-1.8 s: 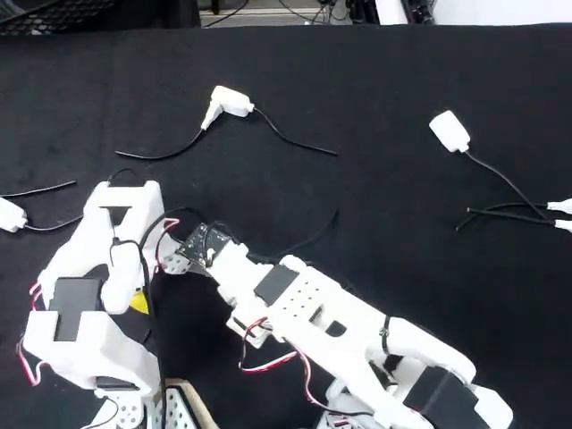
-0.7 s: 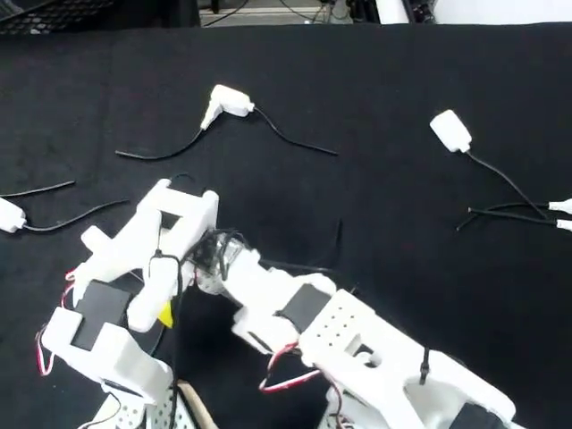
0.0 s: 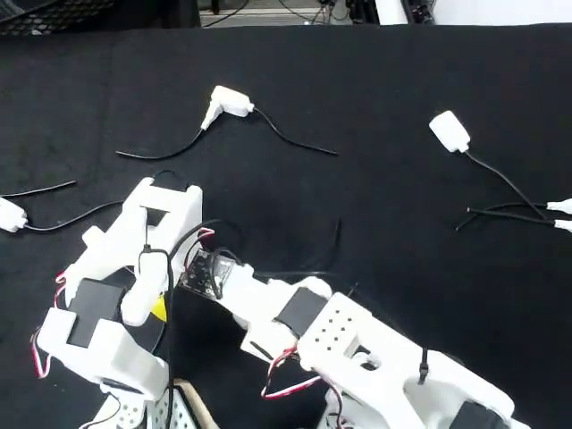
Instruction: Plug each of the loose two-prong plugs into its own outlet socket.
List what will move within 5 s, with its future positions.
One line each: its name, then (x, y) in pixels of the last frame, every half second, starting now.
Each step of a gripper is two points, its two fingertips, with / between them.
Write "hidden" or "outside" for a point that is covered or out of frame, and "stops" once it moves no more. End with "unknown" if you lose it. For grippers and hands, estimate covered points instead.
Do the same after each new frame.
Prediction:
white outlet socket with black cord: hidden hidden hidden hidden hidden hidden hidden hidden (231, 197) (230, 145) (230, 91)
left gripper: (230, 288)/(166, 322) (217, 276)/(152, 315) (216, 273)/(150, 312) (223, 279)/(156, 316) (228, 285)/(162, 322) (232, 283)/(163, 313) (230, 280)/(160, 307) (189, 268)/(132, 312) (149, 257)/(104, 317) (140, 255)/(98, 319) (139, 256)/(97, 319)
right gripper: (254, 306)/(249, 284) (254, 306)/(250, 285) (252, 307)/(248, 286) (247, 306)/(242, 285) (241, 301)/(236, 280) (250, 279)/(241, 259) (248, 271)/(240, 251) (246, 242)/(238, 221) (243, 212)/(237, 191) (241, 155)/(236, 134) (241, 100)/(236, 80)

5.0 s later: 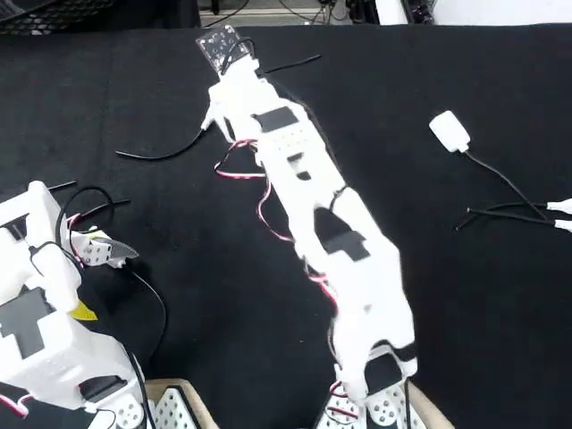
white outlet socket with black cord: (230, 91) (242, 82) (248, 80) stops
white outlet socket with black cord: (450, 131) (450, 131) (450, 131) hidden hidden hidden hidden (416, 134) (425, 93) (372, 85) (245, 155)
left gripper: (139, 256)/(97, 319) (142, 248)/(99, 311) (142, 248)/(99, 311) (142, 248)/(99, 311) (143, 248)/(100, 311) (145, 248)/(102, 310) (149, 248)/(105, 308) (150, 248)/(105, 307) (153, 248)/(108, 306) stops
right gripper: (241, 100)/(236, 80) (249, 93)/(246, 72) (263, 95)/(280, 64) (425, 92)/(461, 69) (434, 124)/(466, 101) (441, 146)/(468, 125) (443, 145)/(464, 127) (419, 148)/(439, 129) (422, 110)/(444, 90) (371, 103)/(391, 83) (248, 172)/(261, 148)

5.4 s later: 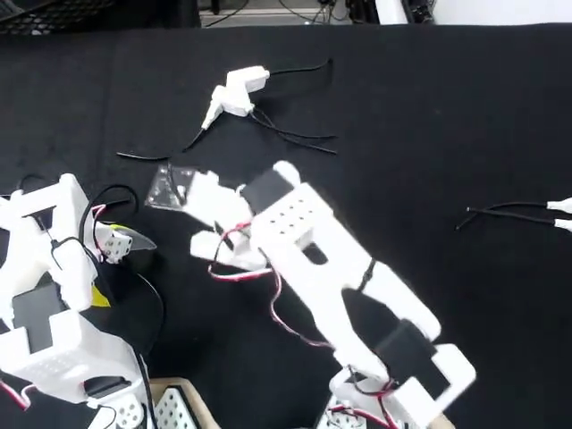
white outlet socket with black cord: (214, 248) (242, 254) (248, 237) (253, 222) stops
right gripper: (221, 262)/(226, 237) (246, 267)/(253, 244) (252, 252)/(259, 225) (264, 235)/(271, 204) (361, 198)/(387, 169) outside outside outside outside outside outside

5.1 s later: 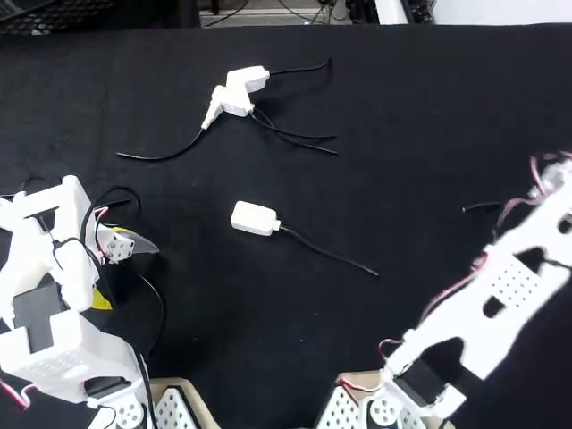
white two-prong plug with black cord: hidden hidden hidden hidden (229, 227) (259, 269) (269, 282) (270, 286) hidden hidden hidden
left gripper: (159, 251)/(113, 309) (172, 252)/(121, 306) (179, 250)/(124, 303) (168, 250)/(118, 305) (157, 250)/(111, 307) (157, 250)/(110, 308) (157, 250)/(110, 308) (156, 250)/(110, 308) (156, 249)/(110, 307) (177, 248)/(120, 297) (229, 233)/(162, 255)
right gripper: outside (439, 109)/(451, 103) (236, 128)/(249, 121) (228, 179)/(243, 171) (221, 230)/(236, 222) (249, 272)/(264, 261) (258, 283)/(273, 272) (259, 286)/(275, 275) (253, 268)/(268, 257) (248, 248)/(262, 238) (255, 242)/(269, 231)

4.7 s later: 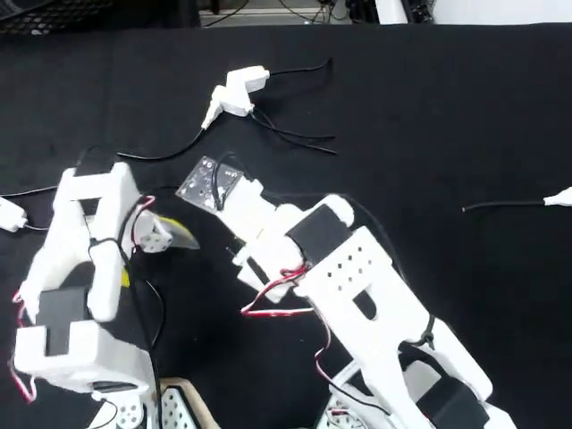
left gripper: (199, 248)/(130, 287) (249, 223)/(183, 234) (241, 223)/(170, 240) (251, 233)/(182, 236) (223, 233)/(151, 234) (186, 230)/(109, 233) (188, 236)/(112, 236) (190, 242)/(116, 238) (192, 245)/(119, 240) (198, 247)/(126, 240) (214, 228)/(143, 230)
right gripper: (250, 247)/(265, 236) (258, 239)/(273, 228) (253, 244)/(267, 233) (251, 235)/(265, 224) (251, 236)/(265, 225) (252, 239)/(266, 228) (253, 237)/(267, 226) (254, 236)/(269, 225) (254, 234)/(268, 223) (248, 228)/(262, 218) (247, 227)/(261, 216)

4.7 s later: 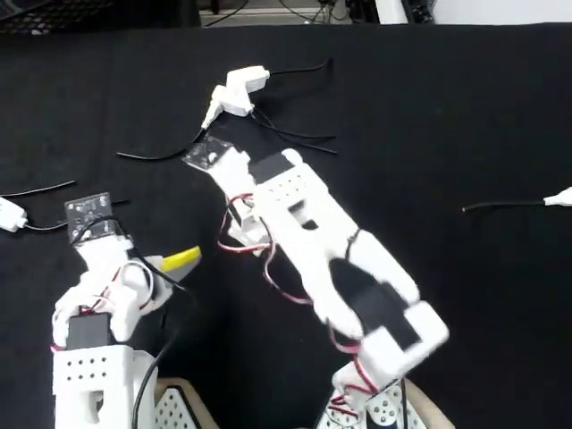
left gripper: (200, 248)/(129, 240) (223, 216)/(152, 223) (231, 215)/(165, 215) (229, 220)/(168, 212) (201, 214)/(140, 220) (173, 207)/(113, 228) (151, 203)/(91, 234) (155, 206)/(95, 234) (170, 212)/(105, 233) stops
right gripper: (246, 226)/(260, 215) (247, 227)/(262, 216) (248, 223)/(262, 213) (248, 218)/(263, 208) (247, 208)/(262, 200) (246, 199)/(262, 193) (245, 191)/(262, 186) (235, 194)/(252, 189) (190, 221)/(205, 211) (191, 225)/(206, 215) (193, 228)/(208, 217)

